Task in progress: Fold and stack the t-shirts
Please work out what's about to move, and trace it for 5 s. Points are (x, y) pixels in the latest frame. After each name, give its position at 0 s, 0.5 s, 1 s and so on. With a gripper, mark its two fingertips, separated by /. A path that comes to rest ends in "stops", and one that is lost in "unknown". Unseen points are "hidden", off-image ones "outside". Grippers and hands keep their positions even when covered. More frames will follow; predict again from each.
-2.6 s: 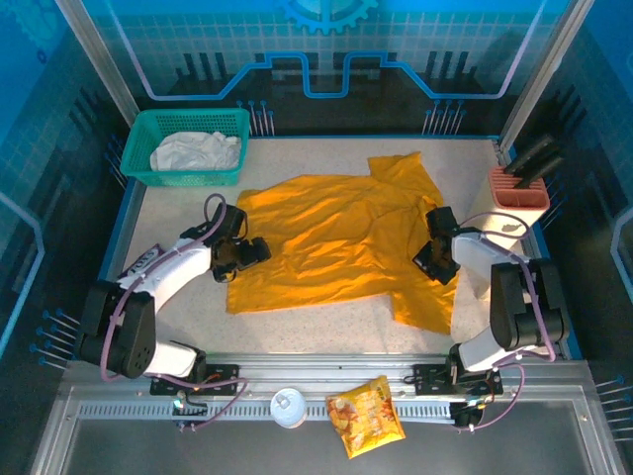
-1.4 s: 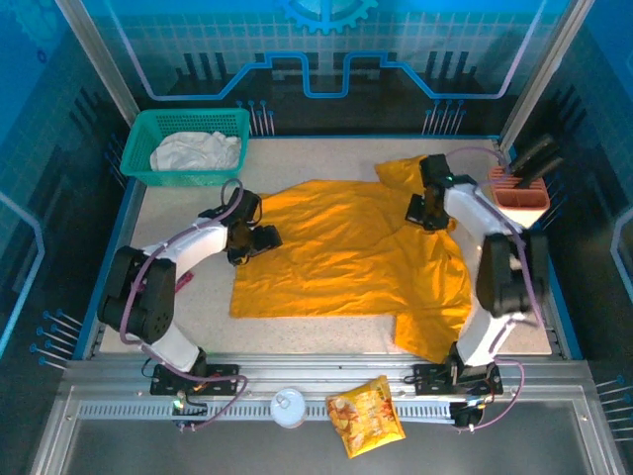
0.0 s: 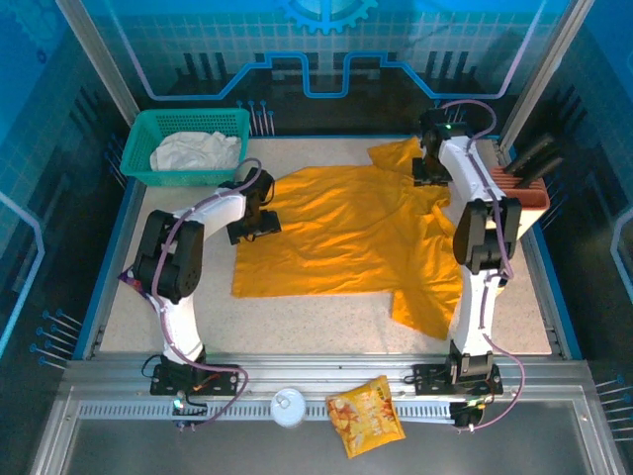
robot's left gripper: (243, 239)/(270, 232) (246, 243)/(274, 237) (250, 241)/(270, 237) (251, 240)/(267, 236) (254, 228)/(282, 224) (249, 225)/(278, 219) (252, 253)/(273, 248) (250, 256)/(271, 250) (247, 260)/(270, 253) (221, 239)/(251, 231) (252, 205)/(272, 200)
robot's right gripper: (421, 186)/(433, 186) (429, 207)/(441, 206) (437, 210)/(437, 210) (450, 209)/(456, 208) (436, 204)/(449, 201) (439, 256)/(439, 256) (444, 263)/(445, 263) (437, 274)/(438, 274) (435, 281)/(435, 281) (432, 272)/(434, 272) (419, 260)/(428, 263)

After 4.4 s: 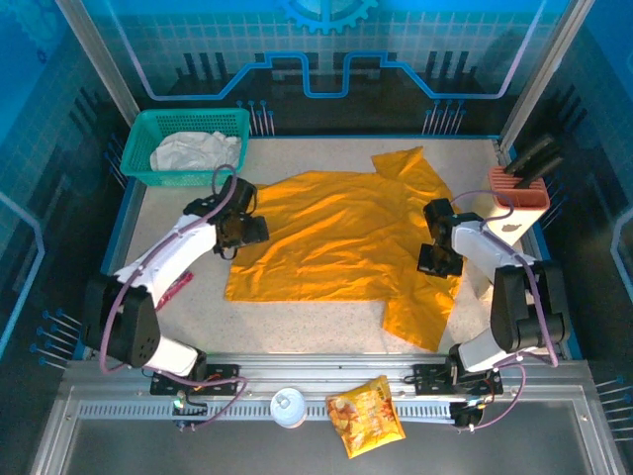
robot's left gripper: (229, 243)/(259, 236) (246, 212)/(267, 206) (260, 188)/(284, 190) (271, 191)/(282, 197) (281, 201)/(282, 202) (291, 252)/(304, 262) (264, 225)/(280, 228) (269, 221)/(282, 220) (269, 219)/(281, 218) (276, 229)/(282, 229) (274, 215)/(280, 215)
robot's right gripper: (434, 274)/(434, 274) (419, 262)/(428, 264) (417, 261)/(426, 263) (415, 262)/(424, 264) (415, 260)/(424, 263) (414, 266)/(423, 268) (411, 267)/(420, 269) stops

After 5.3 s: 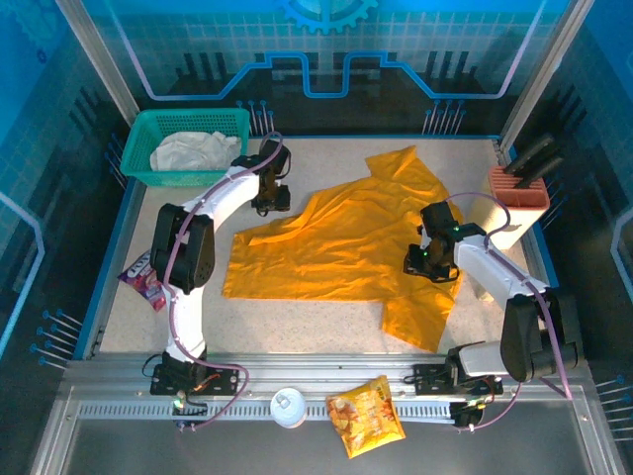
orange t-shirt: (361, 248) (361, 248) (361, 248) (360, 247) (357, 244) (355, 241) stops
robot's left gripper: (270, 208)/(282, 207) (270, 222)/(281, 222) (271, 223)/(278, 223) (271, 215)/(271, 215) (253, 181)/(253, 181) (242, 167)/(262, 165) (255, 191)/(280, 190) (247, 251)/(268, 249) (250, 265)/(270, 260) (248, 261)/(274, 255) (222, 217)/(259, 210)
robot's right gripper: (408, 270)/(417, 272) (408, 269)/(417, 272) (408, 269)/(417, 272) (408, 269)/(417, 272) (409, 270)/(418, 272) (409, 271)/(418, 273) (397, 257)/(406, 259) (347, 194)/(353, 196) (333, 186)/(338, 189) (335, 182)/(340, 185) (334, 167)/(346, 172)

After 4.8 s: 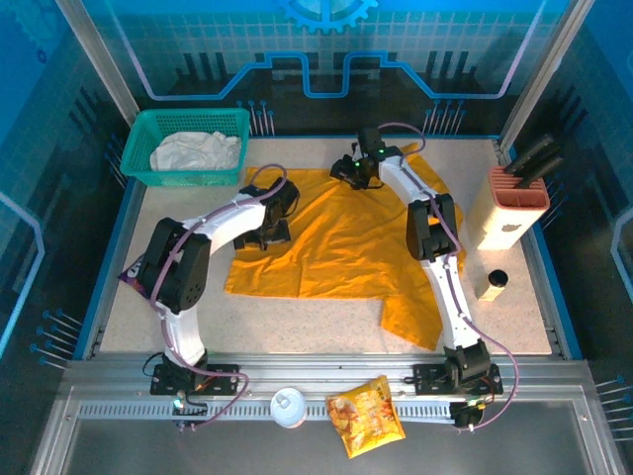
orange t-shirt: (354, 237) (354, 237) (354, 237) (354, 237) (353, 230) (351, 223) (350, 221) (350, 221) (353, 231) (358, 244) (359, 245)
robot's left gripper: (243, 243)/(275, 239) (186, 228)/(222, 218) (207, 263)/(238, 255) (234, 270)/(254, 265) (241, 255)/(262, 252) (229, 250)/(251, 248) (250, 183)/(276, 180) (258, 188)/(280, 187) (259, 204)/(278, 203) (267, 240)/(287, 238) (268, 190)/(296, 189)
robot's right gripper: (331, 177)/(340, 183) (366, 165)/(381, 169) (417, 256)/(435, 261) (420, 279)/(438, 282) (413, 270)/(427, 272) (408, 253)/(422, 255) (399, 193)/(413, 194) (398, 187)/(411, 187) (407, 205)/(420, 205) (419, 220)/(433, 221) (421, 219)/(435, 220)

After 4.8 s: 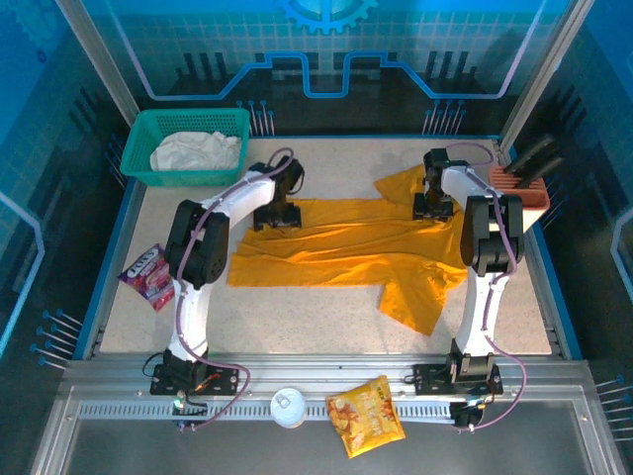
robot's left gripper: (266, 229)/(291, 228) (258, 185)/(276, 184) (249, 189)/(264, 192) (248, 195)/(261, 199) (248, 197)/(261, 201) (257, 201)/(259, 202) (269, 194)/(269, 194) (266, 188)/(266, 188) stops
robot's right gripper: (419, 220)/(433, 221) (422, 212)/(436, 214) (421, 217)/(435, 219) (422, 221)/(435, 222) (422, 222)/(435, 224) (421, 214)/(435, 216) (414, 171)/(429, 172) (415, 198)/(428, 199) (408, 222)/(421, 227) (413, 169)/(429, 172) (426, 180)/(440, 181)

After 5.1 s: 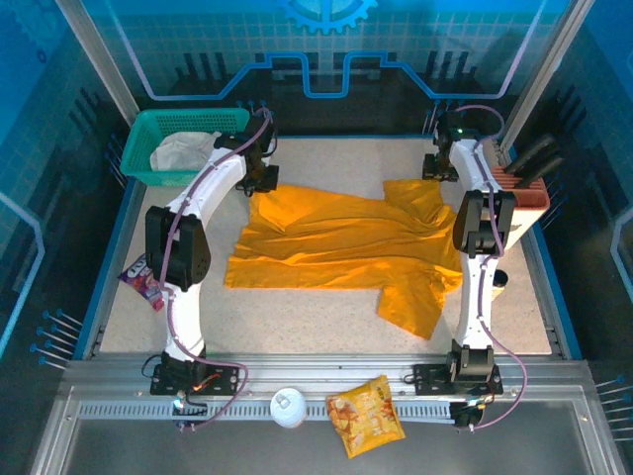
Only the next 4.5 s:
orange t-shirt: (355, 246) (355, 246) (355, 244) (354, 242) (354, 239) (365, 236) (366, 263) (356, 278) (343, 252) (345, 228)
yellow snack bag: (365, 417) (365, 417) (365, 417) (365, 417) (365, 417) (365, 417) (363, 419) (357, 428) stops
robot's left gripper: (263, 188)/(263, 188) (263, 188)/(263, 188) (263, 188)/(264, 188) (264, 188)/(264, 188) (258, 173)/(258, 173) (200, 149)/(200, 149) (97, 225)/(97, 225) (145, 160)/(146, 160) (246, 141)/(246, 141) (254, 146)/(254, 146)
robot's right gripper: (427, 178)/(442, 180) (430, 182)/(442, 183) (432, 183)/(441, 184) (434, 184)/(435, 184) (425, 160)/(426, 160) (506, 136)/(507, 136) (617, 234)/(619, 234) (565, 125)/(567, 124) (425, 111)/(426, 111) (423, 137)/(423, 137)

